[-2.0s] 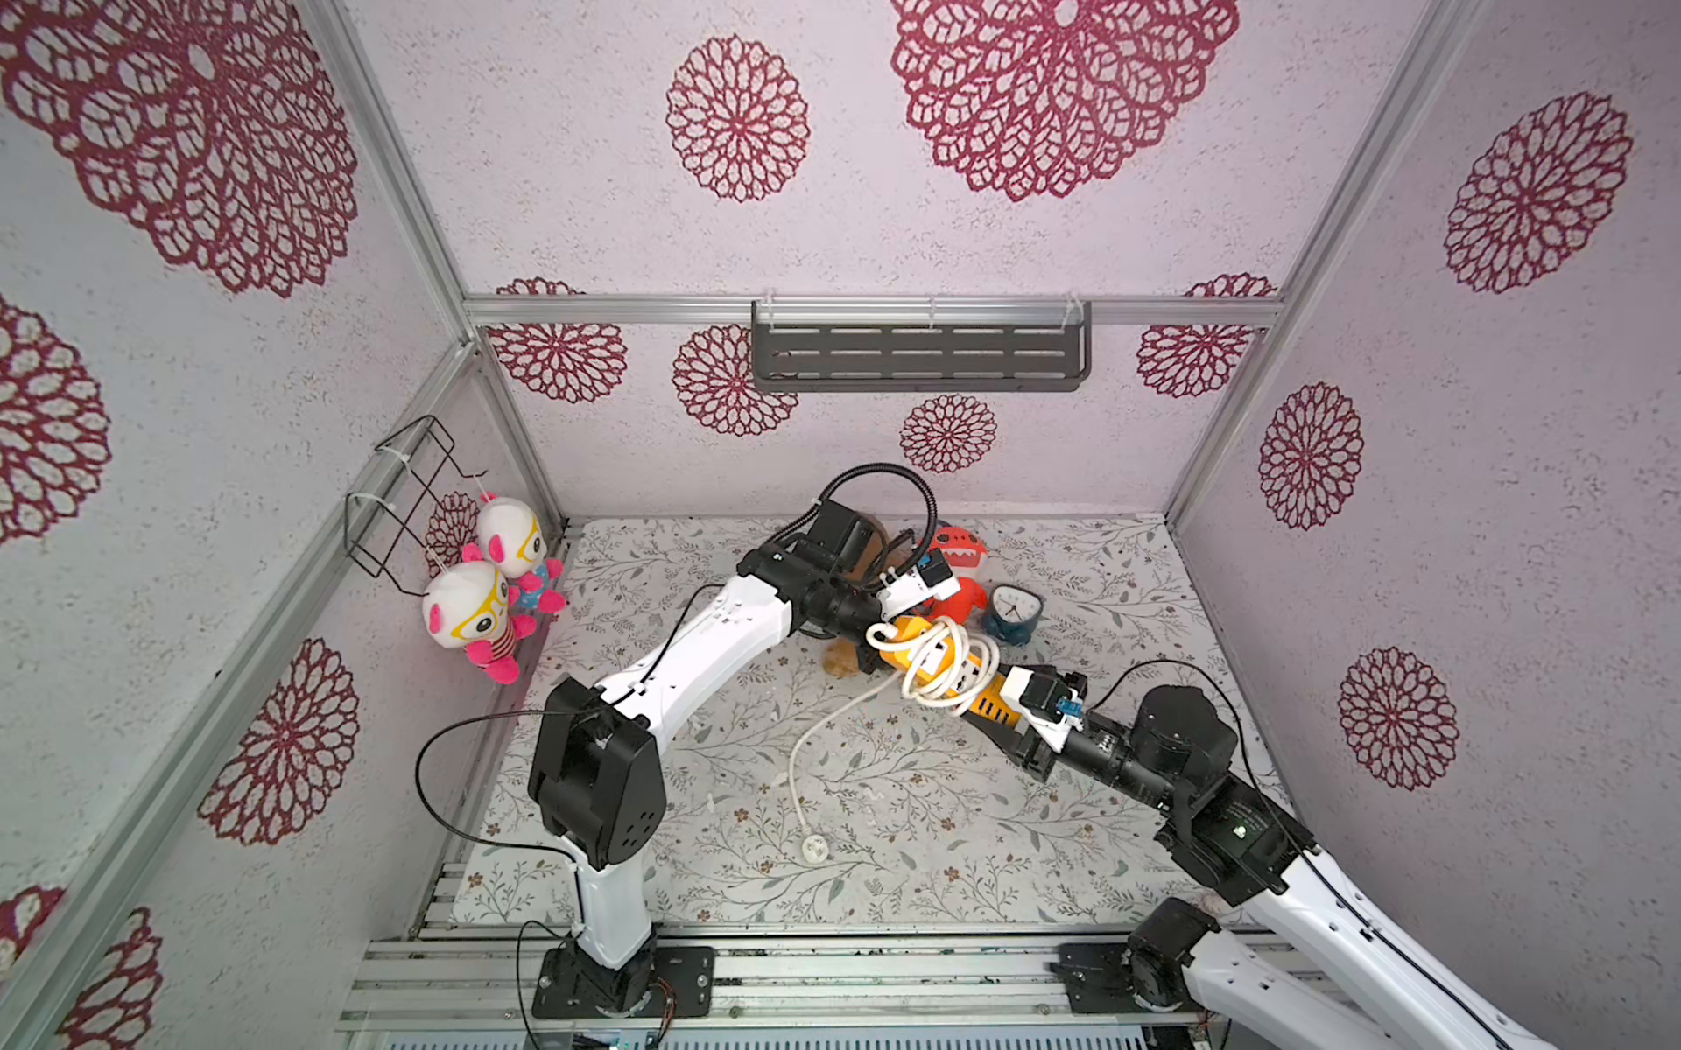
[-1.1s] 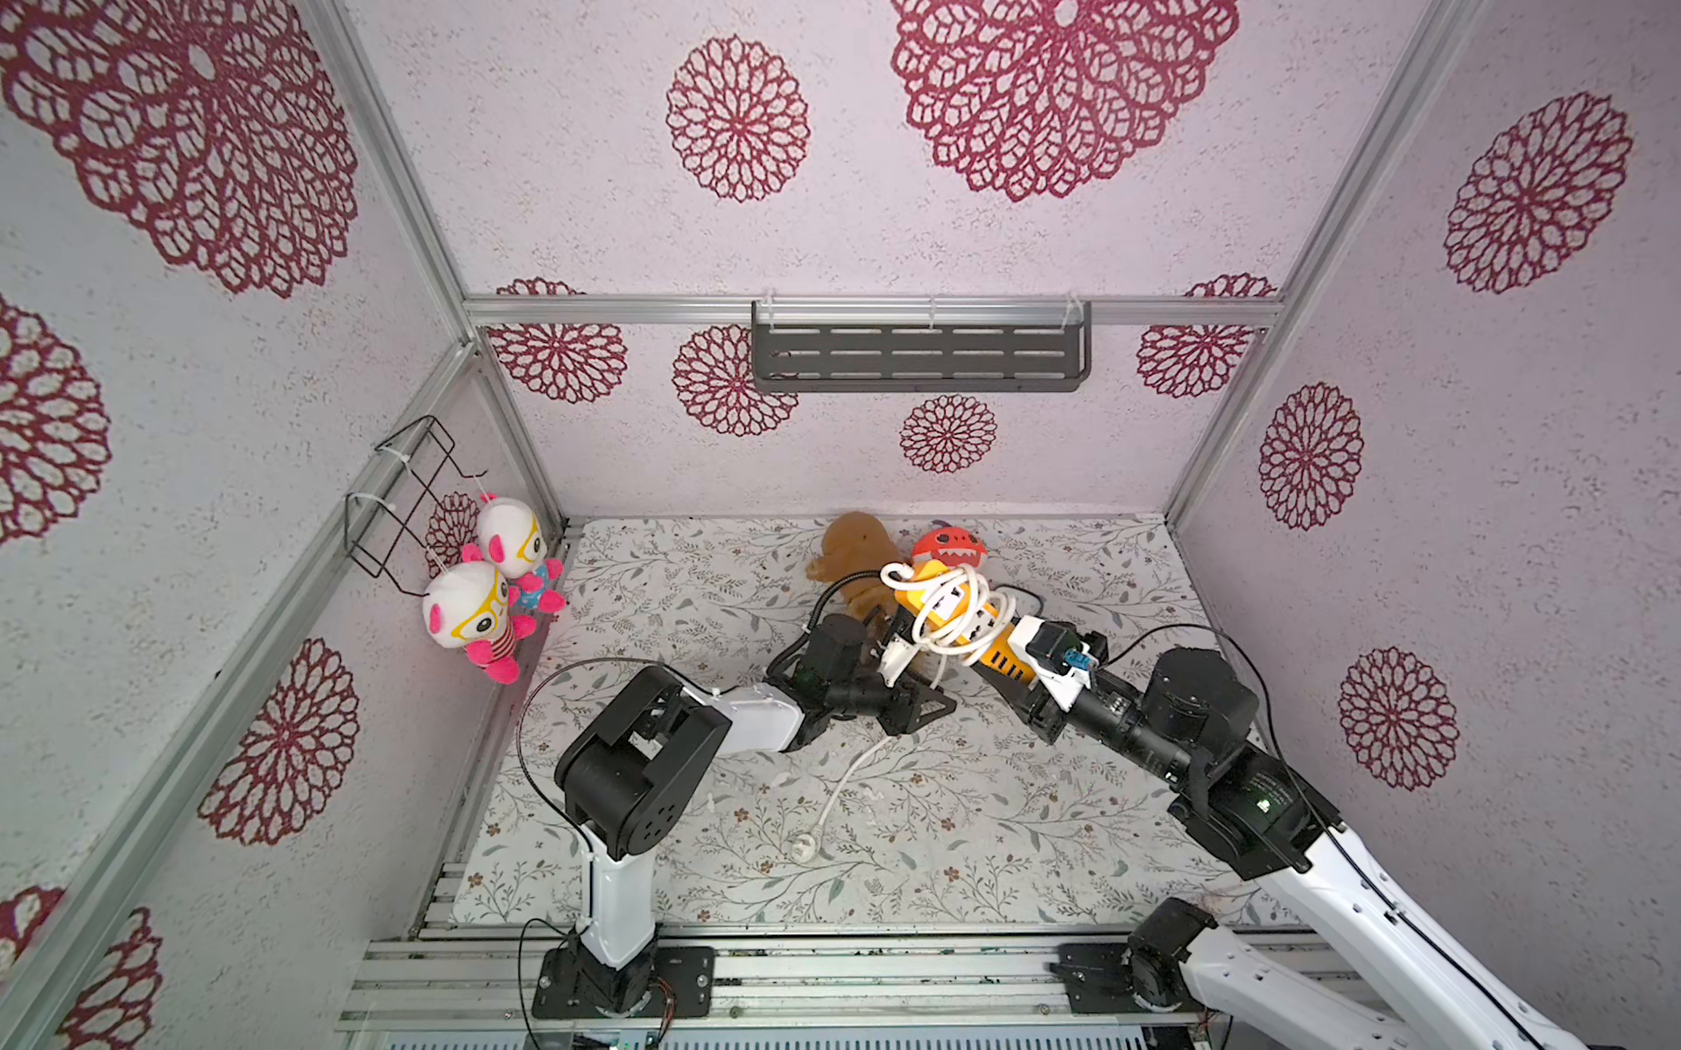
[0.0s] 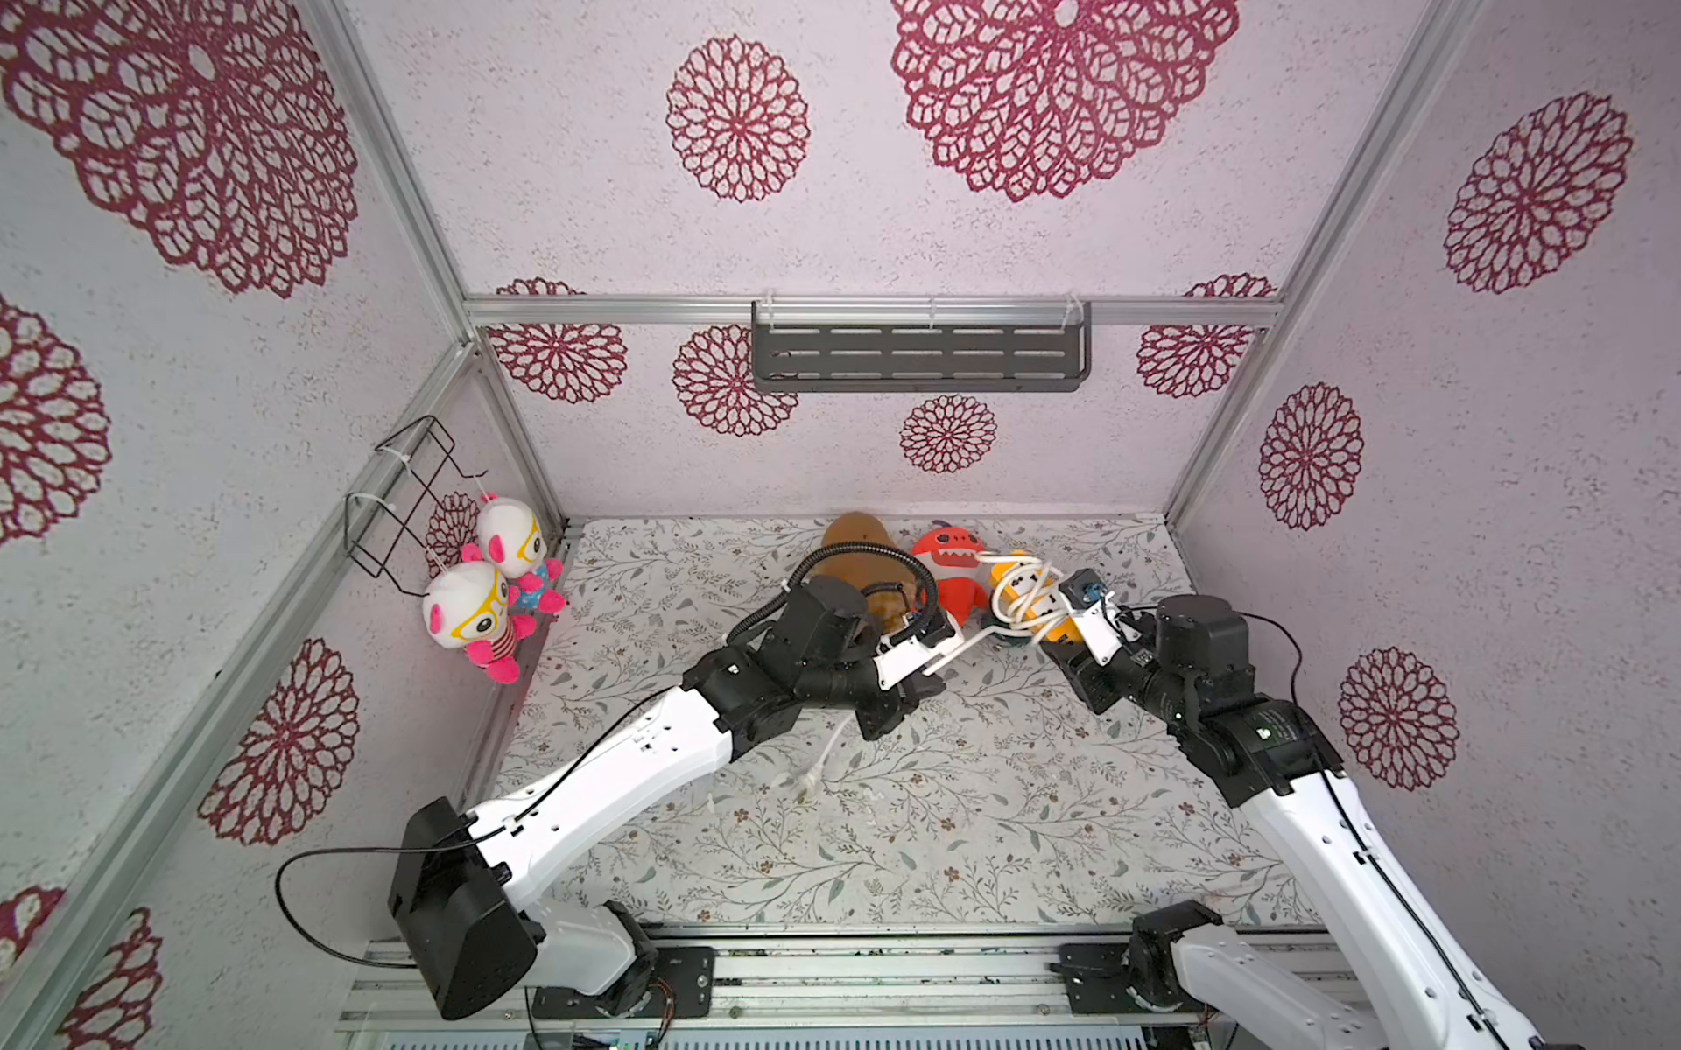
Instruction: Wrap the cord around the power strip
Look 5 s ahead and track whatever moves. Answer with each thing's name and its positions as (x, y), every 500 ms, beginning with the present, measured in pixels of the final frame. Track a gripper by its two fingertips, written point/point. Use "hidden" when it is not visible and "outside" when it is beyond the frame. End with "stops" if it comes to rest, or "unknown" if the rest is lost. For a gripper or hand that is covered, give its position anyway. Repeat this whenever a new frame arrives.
orange power strip with white cord: (1035, 604) (982, 667) (928, 702) (910, 707) (911, 687) (909, 672) (940, 645) (980, 615) (1008, 596) (985, 631) (938, 696)
robot's left gripper: (940, 685)/(942, 690) (950, 666)/(951, 671) (940, 644)/(941, 649) (912, 620)/(914, 633) (930, 623)/(935, 644) (930, 638)/(944, 664) (964, 646)/(975, 667) (946, 681)/(948, 683) (914, 680)/(917, 683) (918, 670)/(920, 676) (906, 658)/(906, 663)
robot's right gripper: (1049, 643)/(1081, 619) (987, 692)/(1008, 662) (944, 733)/(955, 695) (928, 738)/(938, 696) (925, 721)/(937, 675) (923, 711)/(937, 666) (925, 693)/(941, 648) (967, 667)/(989, 627) (1020, 639)/(1052, 615) (998, 666)/(1026, 640) (952, 726)/(968, 691)

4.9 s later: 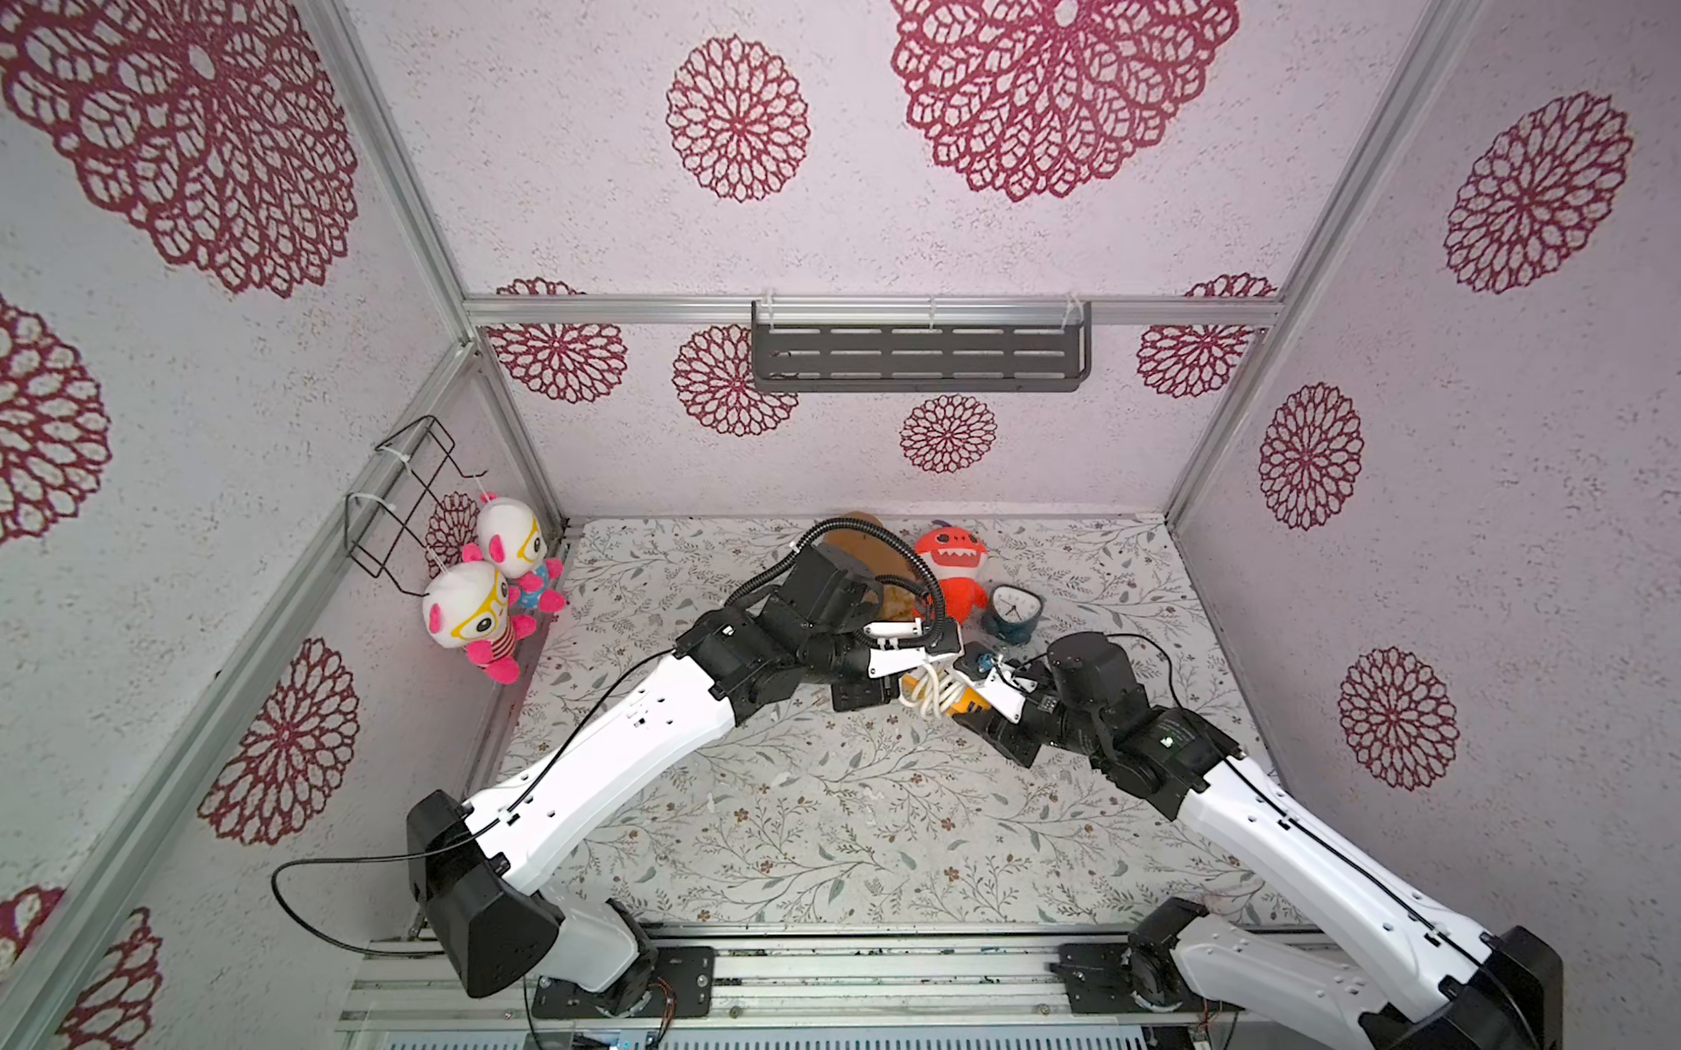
orange power strip with white cord: (943, 690) (919, 719) (906, 738) (898, 756) (898, 759) (909, 738) (909, 731) (909, 725) (909, 718) (932, 685) (946, 684)
robot's left gripper: (910, 657)/(910, 662) (898, 660)/(897, 666) (898, 628)/(896, 648) (907, 626)/(907, 655) (831, 590)/(854, 618) (826, 695)/(857, 717) (823, 782)/(854, 807) (835, 820)/(865, 851) (853, 837)/(877, 864) (875, 828)/(878, 832) (899, 779)/(901, 784)
robot's right gripper: (958, 718)/(976, 684) (942, 747)/(952, 708) (931, 764)/(938, 722) (925, 786)/(927, 742) (922, 786)/(925, 741) (928, 771)/(934, 729) (930, 764)/(936, 724) (926, 758)/(932, 718) (926, 752)/(932, 714) (951, 720)/(964, 686) (964, 714)/(980, 684)

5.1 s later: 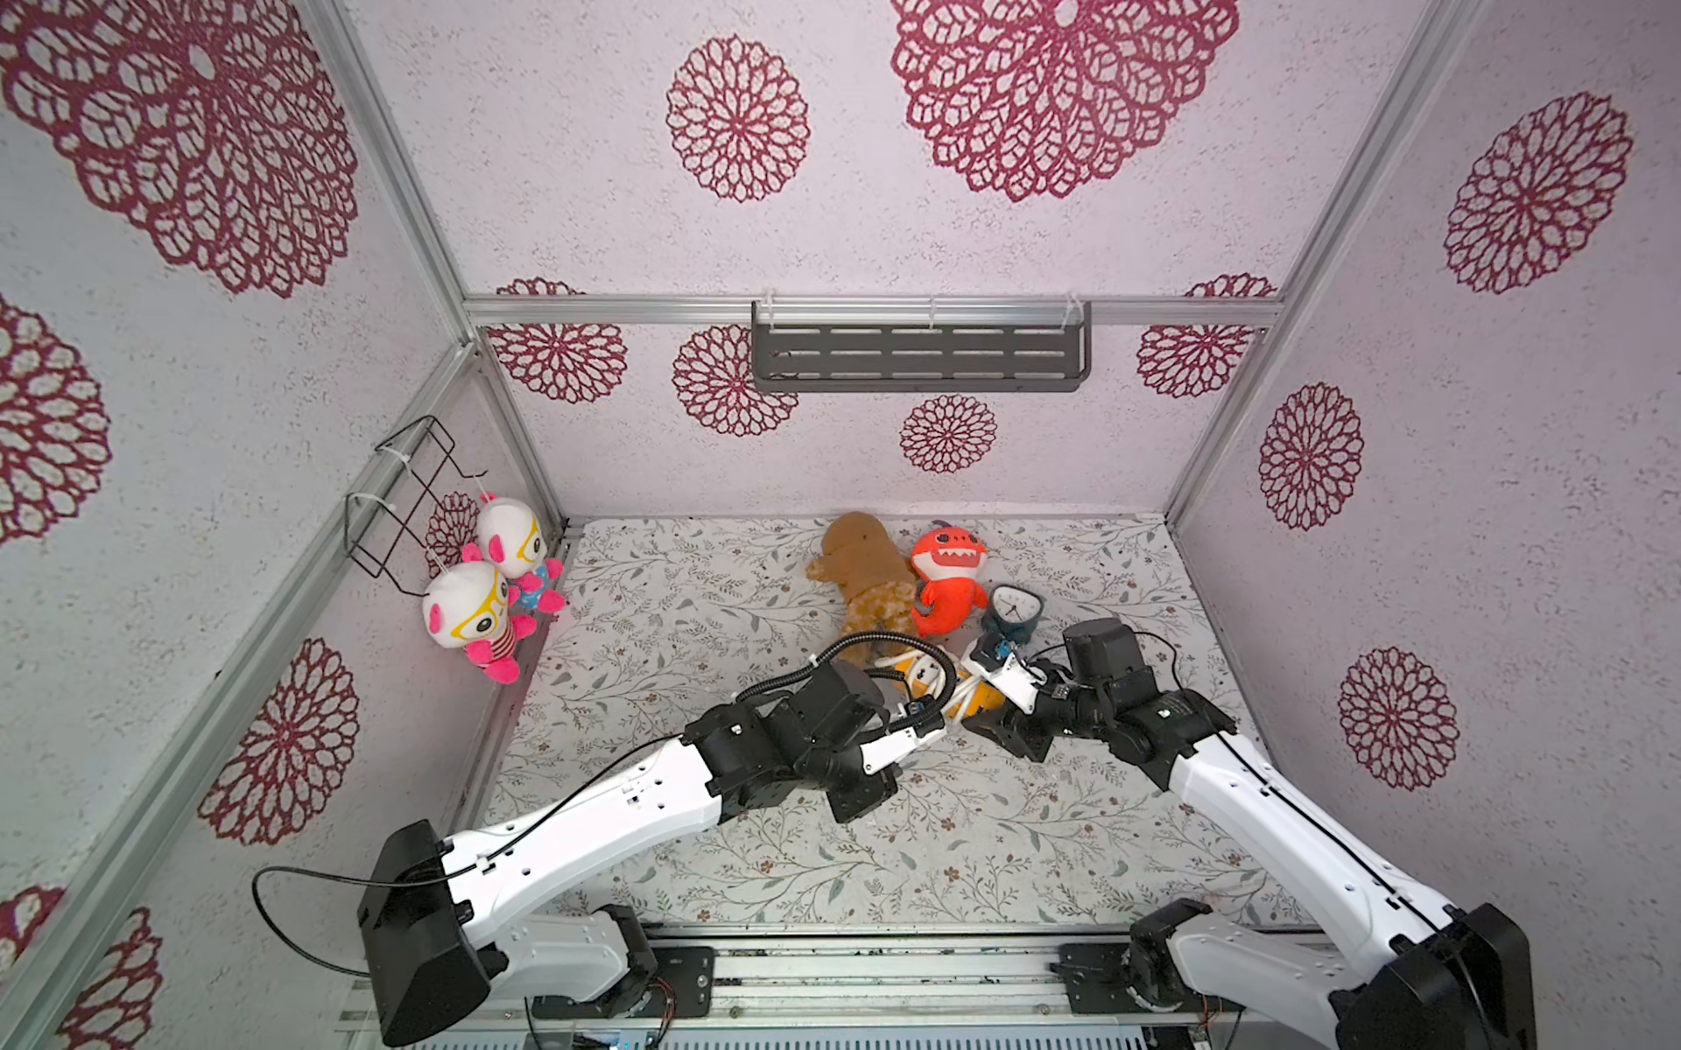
orange power strip with white cord: (948, 685) (940, 727) (921, 744) (906, 737) (903, 735) (898, 735) (892, 733) (888, 736) (891, 749) (904, 724) (910, 718)
robot's left gripper: (896, 770)/(898, 775) (871, 730)/(872, 735) (876, 705)/(876, 710) (872, 689)/(872, 694) (876, 697)/(877, 704) (870, 685)/(872, 695) (877, 664)/(880, 678) (873, 691)/(879, 704) (873, 716)/(881, 723) (878, 702)/(887, 706) (882, 704)/(890, 708)
robot's right gripper: (966, 722)/(982, 692) (957, 757)/(966, 722) (941, 771)/(943, 732) (932, 764)/(935, 723) (931, 758)/(935, 719) (919, 758)/(922, 717) (903, 756)/(910, 715) (899, 765)/(909, 726) (900, 781)/(911, 745) (910, 752)/(930, 722) (914, 749)/(935, 722)

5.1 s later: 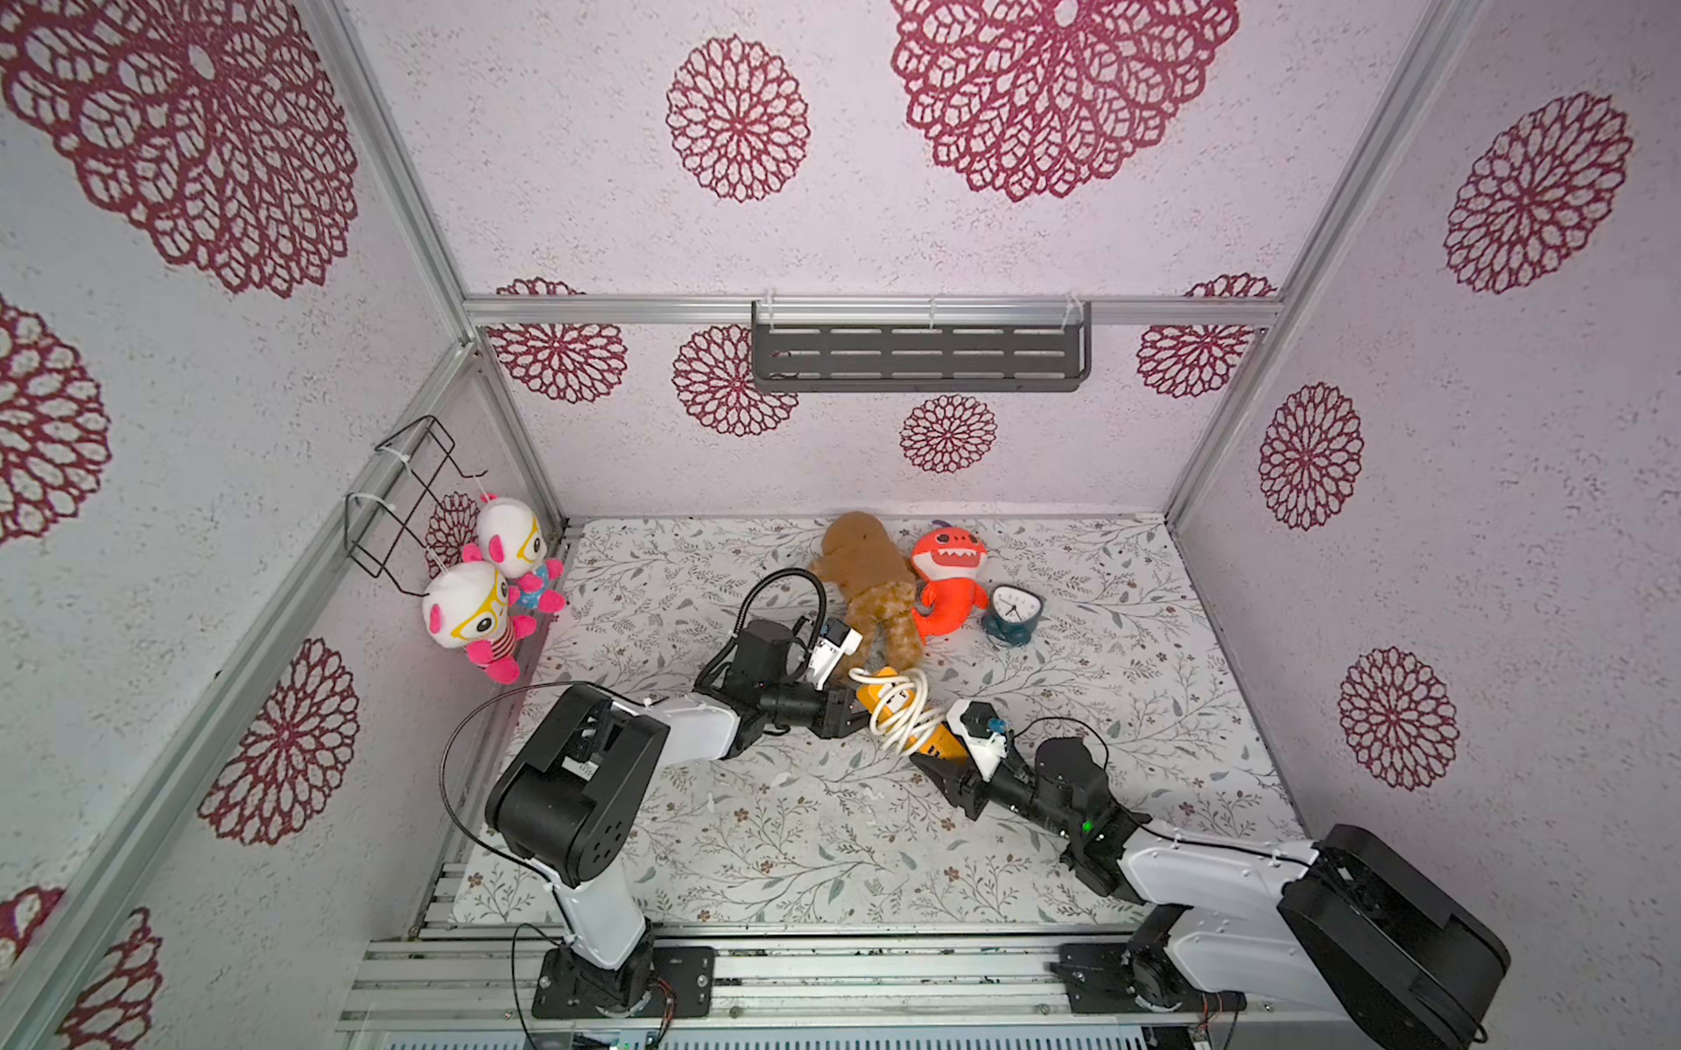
orange power strip with white cord: (911, 717) (911, 709) (908, 725) (901, 738) (896, 749) (899, 762) (904, 773) (912, 772) (921, 733) (913, 747) (896, 783)
robot's left gripper: (879, 711)/(887, 715) (888, 720)/(890, 722) (874, 744)/(878, 747) (846, 749)/(868, 764) (819, 720)/(867, 759) (827, 684)/(880, 725) (827, 681)/(884, 719) (819, 707)/(877, 744) (832, 737)/(887, 785) (765, 701)/(825, 727) (781, 647)/(839, 669)
robot's right gripper: (913, 753)/(933, 726) (912, 745)/(933, 723) (911, 757)/(930, 737) (908, 765)/(920, 744) (905, 777)/(912, 754) (909, 792)/(912, 770) (912, 810)/(913, 788) (921, 798)/(924, 777) (920, 765)/(928, 746) (918, 784)/(925, 766) (910, 807)/(916, 783)

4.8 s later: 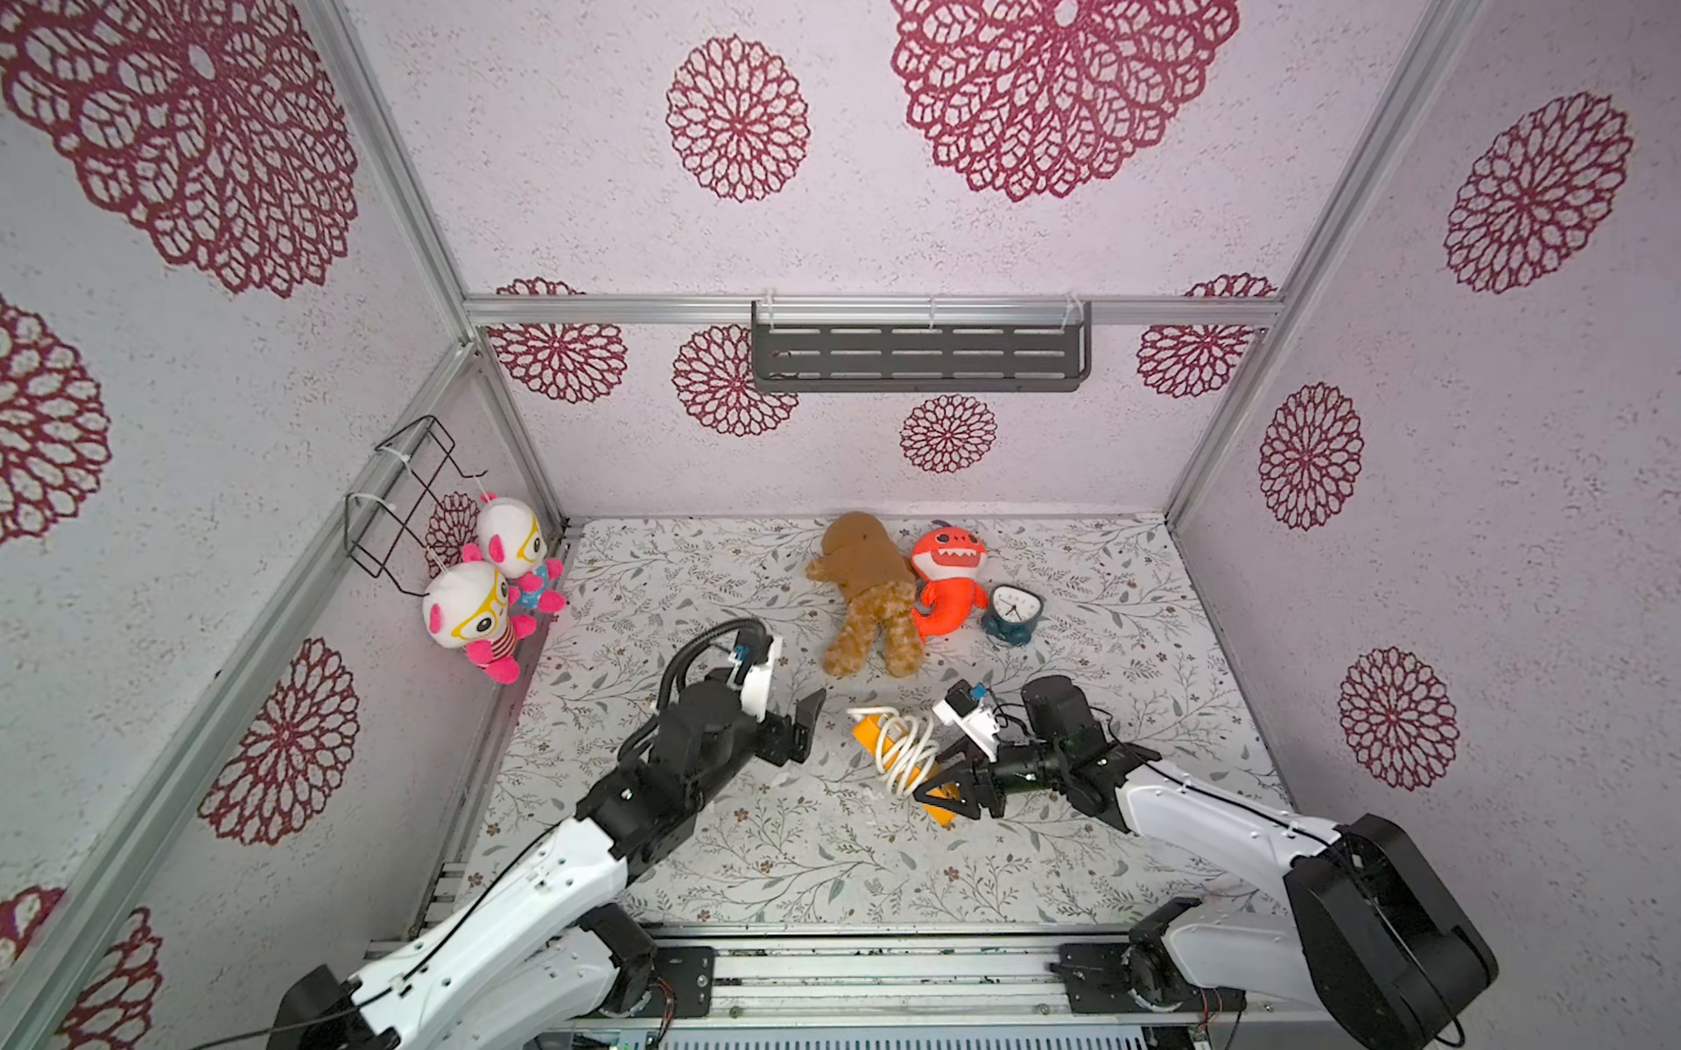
orange power strip with white cord: (906, 761) (884, 808) (866, 809) (848, 808) (828, 808) (810, 806) (814, 816) (831, 819) stops
robot's left gripper: (762, 671)/(822, 694) (772, 645)/(829, 662) (777, 714)/(828, 720) (773, 760)/(823, 756) (776, 769)/(821, 764) (767, 761)/(814, 764) (751, 761)/(801, 768) (752, 755)/(802, 762) (760, 737)/(811, 747) (756, 726)/(808, 737) (676, 668)/(745, 672)
robot's right gripper: (915, 793)/(923, 773) (904, 835)/(908, 806) (889, 836)/(890, 805) (873, 836)/(873, 802) (851, 830)/(852, 794) (840, 821)/(841, 784) (856, 819)/(857, 762) (874, 830)/(874, 759) (876, 826)/(878, 755) (877, 831)/(877, 759) (925, 770)/(954, 705)

